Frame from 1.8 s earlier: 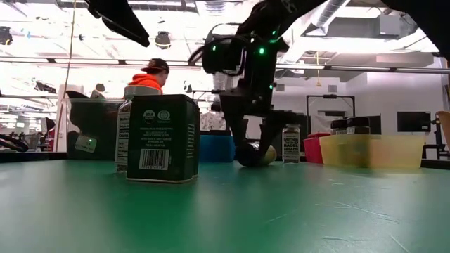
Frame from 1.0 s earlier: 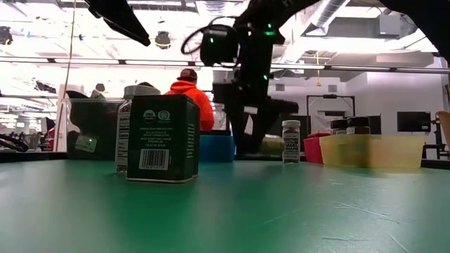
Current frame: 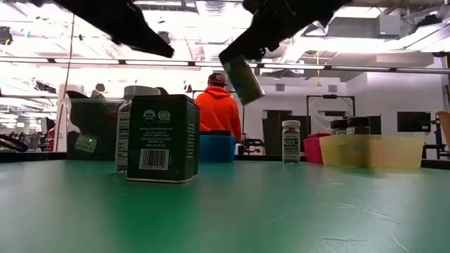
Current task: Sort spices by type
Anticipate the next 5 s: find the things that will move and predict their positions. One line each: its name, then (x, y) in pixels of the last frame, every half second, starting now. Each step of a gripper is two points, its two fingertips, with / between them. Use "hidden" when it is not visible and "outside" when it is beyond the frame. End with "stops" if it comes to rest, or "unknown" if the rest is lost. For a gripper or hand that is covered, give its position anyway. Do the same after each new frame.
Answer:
green herb jar with black lid: (243, 78) (226, 63) (224, 64) (223, 66) (221, 70) (219, 72) (217, 77) (221, 74) (231, 69) (305, 67) (356, 84)
robot's left gripper: (174, 54)/(174, 52) (209, 74)/(212, 66) (228, 77)/(233, 71) (229, 77)/(232, 74) (226, 85)/(228, 81) (224, 88)/(226, 84) (223, 91)/(224, 87) (223, 91)/(224, 87) (216, 77)/(220, 68) (196, 76)/(196, 63) (193, 79)/(195, 69)
robot's right gripper: (227, 50)/(225, 58) (220, 33)/(225, 40) (216, 32)/(221, 39) (216, 33)/(222, 41) (222, 34)/(227, 43) (217, 33)/(223, 43) (198, 54)/(204, 61) (198, 53)/(203, 59) (213, 46)/(218, 54) (280, 53)/(287, 57) (331, 72)/(341, 74)

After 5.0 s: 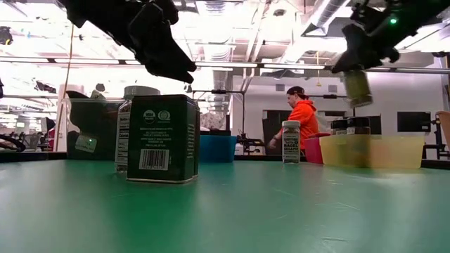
green herb jar with black lid: (356, 84) (376, 91) (377, 114) (375, 134) (374, 142) stops
robot's left gripper: (193, 79)/(195, 69) (193, 80)/(194, 70) (193, 80)/(195, 71) (193, 80)/(194, 71) (194, 79)/(195, 70) (199, 66)/(193, 59) (190, 49)/(164, 37) (180, 48)/(164, 39) (168, 39)/(158, 31) (167, 40)/(157, 31) (163, 47)/(153, 38)
robot's right gripper: (331, 72)/(341, 74) (354, 80)/(367, 78) (353, 104)/(368, 103) (355, 119)/(373, 120) (350, 116)/(368, 116) (328, 67)/(342, 69) (301, 45)/(309, 51) (285, 70)/(294, 72) (283, 106)/(290, 107) (280, 123)/(284, 124) (288, 134)/(291, 135)

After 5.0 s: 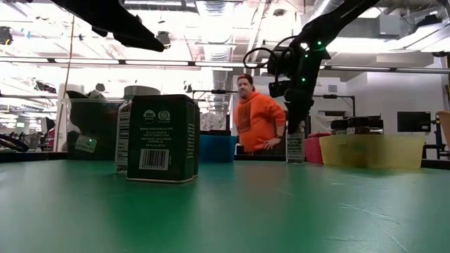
bagel seasoning jar with white lid: (295, 142) (300, 124) (305, 105) (337, 91) (387, 79) (427, 70) hidden hidden (440, 112) (443, 109) hidden
orange plastic basket: (447, 135) (447, 135) (447, 135) (447, 135) (447, 135) (447, 135) hidden hidden (443, 149) (438, 148) (435, 148)
robot's right gripper: (288, 134)/(291, 135) (293, 135)/(295, 135) (295, 105)/(292, 110) (332, 69)/(320, 81) (406, 46)/(386, 61) (426, 61)/(413, 65) (438, 36)/(427, 45) outside outside (439, 107)/(421, 99) (429, 85)/(426, 86)

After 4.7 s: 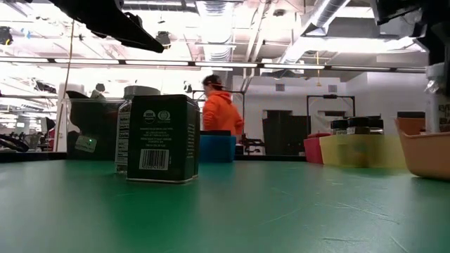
bagel seasoning jar with white lid: (444, 107) hidden hidden hidden hidden hidden hidden hidden hidden hidden (359, 57)
robot's left gripper: (163, 48)/(152, 41) (161, 52)/(149, 45) (160, 53)/(148, 45) (151, 58)/(137, 48) (164, 37)/(153, 33) (175, 33)/(170, 37) (174, 37)/(170, 39) (174, 39)/(168, 42) (174, 39)/(168, 42) (207, 36)/(199, 14) (268, 31)/(261, 25)
robot's right gripper: (446, 99)/(434, 95) (421, 91)/(418, 90) (407, 69)/(404, 72) outside/(449, 71) outside outside outside outside outside (435, 99)/(400, 100) (346, 60)/(336, 70)

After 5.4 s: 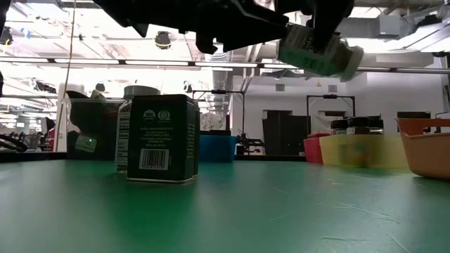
bagel seasoning jar with white lid: (320, 53) (311, 37) (309, 33) (307, 41) (294, 49) (269, 31) (243, 12) (230, 3) (223, 1) (222, 1) (238, 1)
robot's left gripper: (288, 20)/(286, 31) (289, 18)/(282, 43) (288, 19)/(283, 36) (287, 29)/(281, 42) (274, 41)/(271, 50) (236, 48)/(235, 43) (221, 18)/(214, 1) outside outside (219, 6)/outside (215, 17)/outside
robot's right gripper: (318, 47)/(314, 67) (307, 30)/(302, 56) (300, 26)/(297, 53) (290, 20)/(287, 53) (318, 15)/(313, 51) (289, 15)/(283, 19) (256, 11)/outside outside outside outside outside

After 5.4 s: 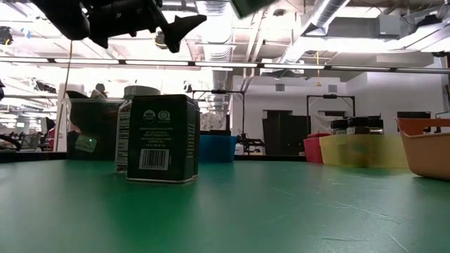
bagel seasoning jar with white lid: (255, 1) (315, 9) (418, 30) hidden hidden hidden (449, 117) (449, 118) (449, 123) (449, 126) (449, 126)
robot's left gripper: (206, 16)/outside (200, 26)/outside (198, 38)/(190, 9) (198, 41)/(190, 13) (198, 41)/(191, 13) (197, 44)/(190, 17) (196, 48)/(189, 22) (197, 47)/(189, 21) (196, 42)/(184, 16) (198, 35)/(186, 11) (173, 63)/(150, 46)
robot's right gripper: outside outside/(321, 8) (431, 9)/(422, 25) outside outside outside outside outside outside outside (318, 70)/(326, 84)

